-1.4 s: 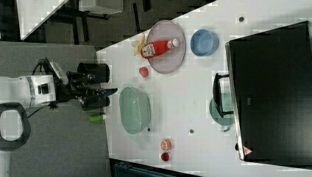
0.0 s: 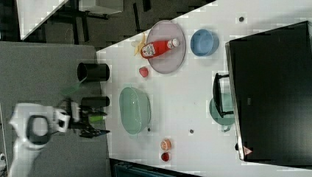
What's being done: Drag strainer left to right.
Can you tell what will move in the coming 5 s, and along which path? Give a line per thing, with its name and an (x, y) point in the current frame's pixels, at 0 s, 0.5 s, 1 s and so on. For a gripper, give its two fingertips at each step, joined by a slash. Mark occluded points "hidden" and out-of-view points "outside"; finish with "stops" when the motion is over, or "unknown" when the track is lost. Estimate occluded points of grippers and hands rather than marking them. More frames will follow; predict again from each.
green oval strainer: (135, 111) (135, 111) (135, 111) (135, 111) (138, 109) (143, 107) (155, 105) (164, 105) (172, 104) (181, 104) (183, 103)
robot gripper: (107, 114)/(110, 132) (117, 110)/(120, 128) (127, 106)/(130, 124) (137, 102)/(140, 121) (141, 99)/(143, 119) (146, 97)/(149, 118) (162, 93)/(164, 114) (171, 92)/(174, 114) (181, 91)/(183, 114) (191, 89)/(193, 113) (160, 92)/(168, 116)

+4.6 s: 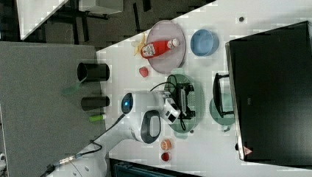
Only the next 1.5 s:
robot gripper: (192, 89)/(195, 113) (156, 93)/(164, 116) (119, 96)/(133, 118) (93, 98)/(111, 120)

